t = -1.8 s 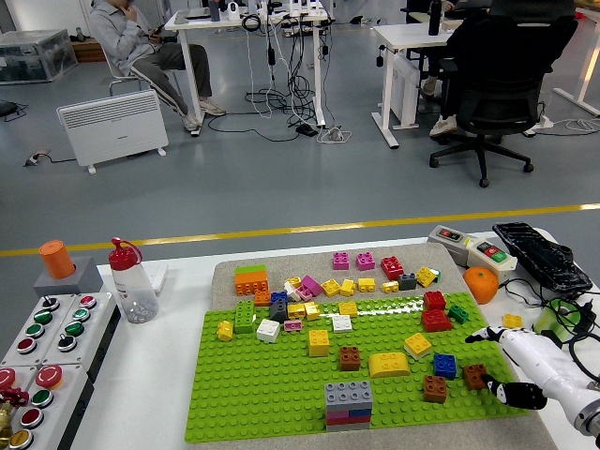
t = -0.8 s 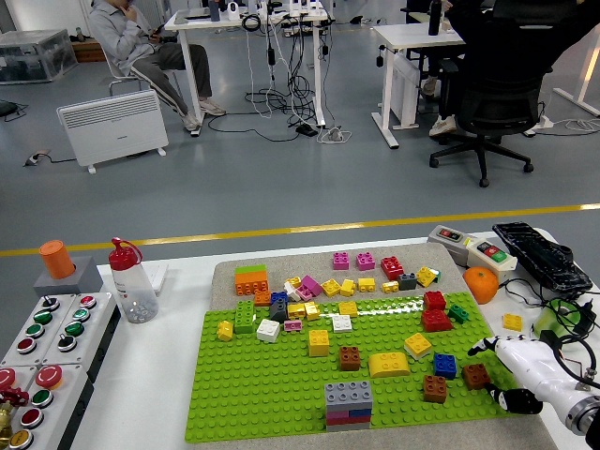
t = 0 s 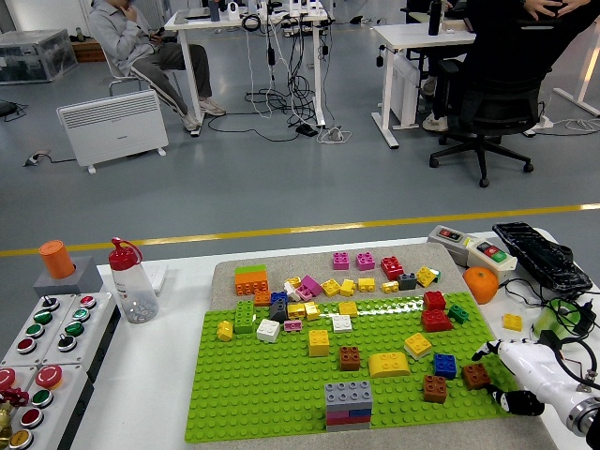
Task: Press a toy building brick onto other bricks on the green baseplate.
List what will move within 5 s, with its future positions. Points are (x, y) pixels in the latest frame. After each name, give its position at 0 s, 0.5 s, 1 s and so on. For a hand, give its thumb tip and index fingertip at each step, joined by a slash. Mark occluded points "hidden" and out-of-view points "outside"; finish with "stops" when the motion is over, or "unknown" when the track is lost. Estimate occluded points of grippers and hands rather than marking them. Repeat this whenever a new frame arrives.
brown square brick: (475, 376) (474, 375) (460, 365) (408, 350) (348, 366) (346, 376) (355, 382) (356, 384) stops
white and black robot hand: (487, 387)/(472, 358) (485, 386)/(471, 361) (472, 376)/(457, 352) (419, 364)/(405, 337) (358, 380)/(345, 351) (358, 389)/(343, 361) (367, 394)/(353, 366) (367, 397)/(356, 368) stops

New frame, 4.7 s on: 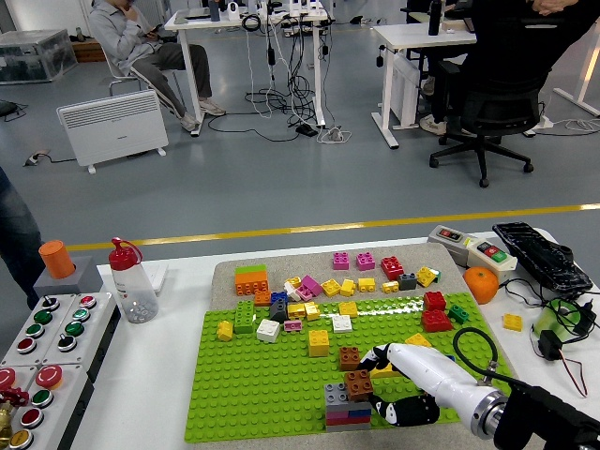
white and black robot hand: (370, 397)/(358, 368) (369, 399)/(358, 371) (371, 399)/(359, 372) (371, 399)/(360, 371) (369, 401)/(359, 372) (369, 403)/(357, 369) (369, 404)/(357, 366) (367, 405)/(356, 353) (359, 407)/(358, 333) (346, 375)/(352, 312) (347, 347)/(338, 338)
human hand on the right: outside outside outside outside (13, 127)/(17, 132) (18, 137)/(22, 143) (19, 140)/(23, 145) (18, 140)/(22, 145) (16, 140)/(21, 145) stops

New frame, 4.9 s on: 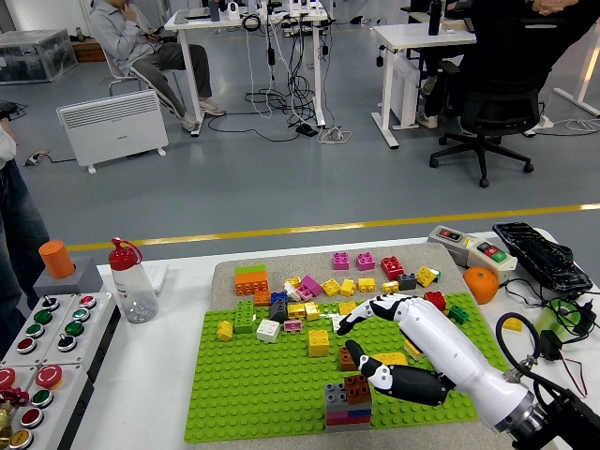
white and black robot hand: (348, 343)/(338, 333) (346, 362)/(337, 357) (340, 373)/(334, 372) (339, 377)/(336, 377) (340, 381)/(336, 383) (339, 386)/(338, 387) (340, 388)/(341, 387) (343, 384)/(342, 385) (344, 381)/(343, 383) stops
human hand on the left: outside outside outside outside outside outside outside outside outside (75, 181)/(74, 190) (110, 189)/(108, 198)
human hand on the right: (13, 141)/(17, 146) (13, 141)/(17, 146) (13, 141)/(17, 146) (13, 141)/(17, 146) (13, 141)/(17, 146) (13, 141)/(17, 146) (13, 141)/(17, 146) (12, 146)/(16, 152) (26, 156)/(31, 162) (89, 157)/(94, 163) (161, 162)/(164, 169)

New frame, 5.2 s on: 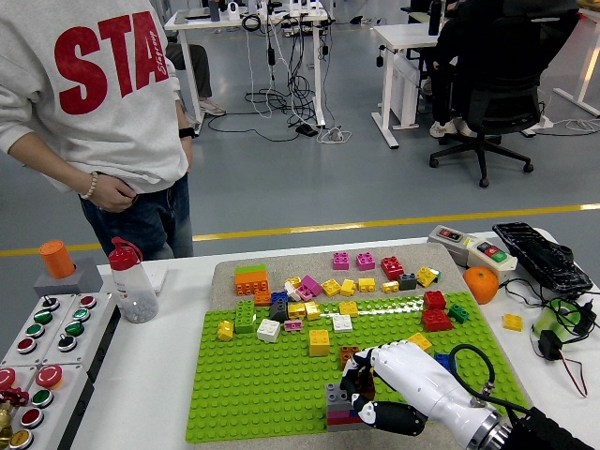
white and black robot hand: (345, 380)/(343, 382) (344, 380)/(342, 383) (344, 383)/(342, 386) (346, 375)/(342, 380) (381, 355)/(375, 346) (442, 346)/(432, 309) (449, 380)/(440, 338) (443, 397)/(435, 361) (442, 399)/(437, 368) stops
human hand on the left: (134, 194)/(131, 203) (160, 203)/(162, 212) (184, 204)/(187, 212) (193, 210)/(193, 219) (186, 210)/(186, 219) (172, 203)/(173, 212) (166, 191)/(167, 199) (161, 171)/(159, 179) (149, 178)/(148, 186) (132, 198)/(135, 205) (145, 208)/(147, 212)
human hand on the right: (186, 167)/(188, 173) (230, 185)/(232, 190) (261, 197)/(267, 198) (270, 199)/(277, 199) (262, 194)/(269, 196) (246, 182)/(250, 186) (233, 170)/(237, 173) (226, 158)/(231, 162) (230, 165)/(239, 171) (291, 191)/(317, 206) (398, 306)/(419, 332)

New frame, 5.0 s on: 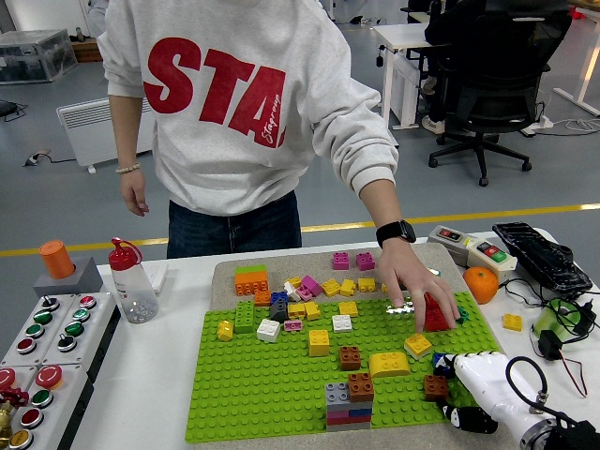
brown square brick: (361, 387) (361, 387) (361, 387) (361, 387) (361, 387) (361, 387) (361, 387) (361, 387) (361, 387) (362, 384) (365, 368)
brown square brick: (435, 388) (432, 387) (430, 376) (429, 358) (417, 348) (390, 328) (372, 335) (361, 348) (356, 347) (345, 349) (341, 354)
blue square brick: (443, 365) (464, 356) (475, 355) hidden hidden hidden hidden (476, 355) (476, 355) (477, 353) (473, 339)
green baseplate: (352, 366) (352, 366) (352, 366) (352, 366) (352, 366) (352, 366) (352, 366) (352, 366) (352, 366) (353, 363) (353, 352)
white and black robot hand: (439, 401)/(434, 372) (435, 399)/(431, 372) (434, 389)/(431, 362) (433, 371)/(430, 343) (421, 362)/(417, 333) (395, 343)/(390, 313) (377, 349)/(373, 320) (366, 362)/(361, 333) (360, 361)/(356, 332) (350, 362)/(345, 334) (345, 368)/(341, 338)
human hand on the left: (145, 208)/(147, 212) (168, 205)/(170, 210) (181, 208)/(183, 213) (179, 217)/(182, 222) (157, 202)/(166, 207) (190, 186)/(192, 193) (196, 191)/(193, 199) (196, 185)/(194, 194) (210, 276)/(197, 293) (217, 312)/(202, 332) (220, 305)/(205, 324)
human hand on the right: (398, 306)/(419, 332) (419, 316)/(447, 349) (412, 296)/(440, 323) (333, 185)/(345, 201) (273, 163)/(279, 170) (262, 172)/(271, 177) (262, 184)/(273, 185) (267, 178)/(275, 183) (415, 253)/(431, 265) (467, 294)/(480, 302) (462, 282)/(473, 292)

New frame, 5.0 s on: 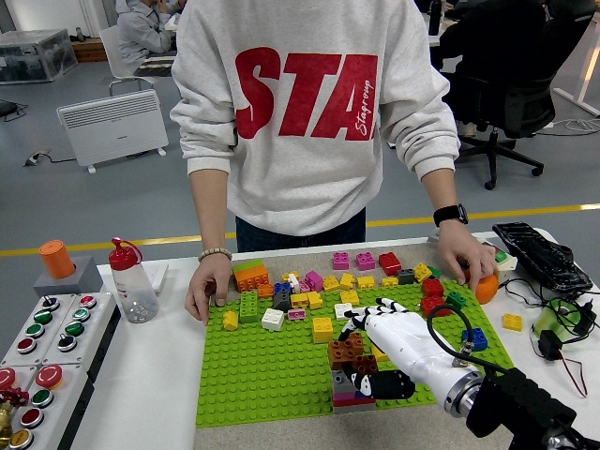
brown square brick: (341, 354) (336, 353) (328, 361) (322, 367) (322, 370) (322, 371) (323, 368) (326, 365) (328, 361) (330, 359) (333, 361)
white and black robot hand: (345, 368)/(341, 338) (339, 368)/(335, 337) (334, 374)/(328, 345) (328, 380)/(322, 351) (328, 384)/(321, 354) (328, 384)/(321, 355) (330, 382)/(323, 352) (331, 378)/(325, 349) (333, 374)/(328, 345) (335, 372)/(330, 343) (338, 374)/(332, 345)

